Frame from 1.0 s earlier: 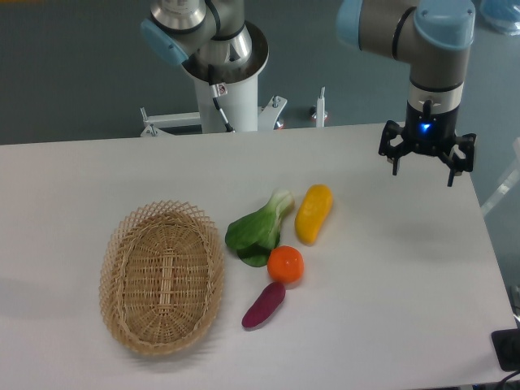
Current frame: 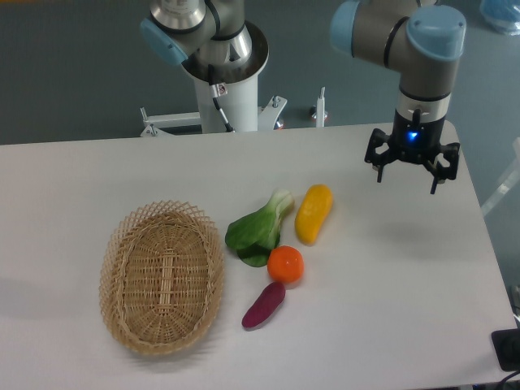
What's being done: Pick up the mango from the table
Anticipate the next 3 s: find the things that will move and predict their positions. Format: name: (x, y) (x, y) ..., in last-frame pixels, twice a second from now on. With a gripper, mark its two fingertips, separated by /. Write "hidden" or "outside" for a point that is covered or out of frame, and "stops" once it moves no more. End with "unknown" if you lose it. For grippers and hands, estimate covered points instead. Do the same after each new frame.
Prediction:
yellow mango: (314, 214) (314, 214) (314, 214) (315, 216) (317, 219) (330, 226) (348, 239)
robot gripper: (379, 182)/(432, 193) (343, 181)/(391, 195) (309, 181)/(351, 198) (309, 193)/(343, 207) (309, 204)/(335, 216) (320, 213)/(347, 224) (334, 227)/(366, 235)

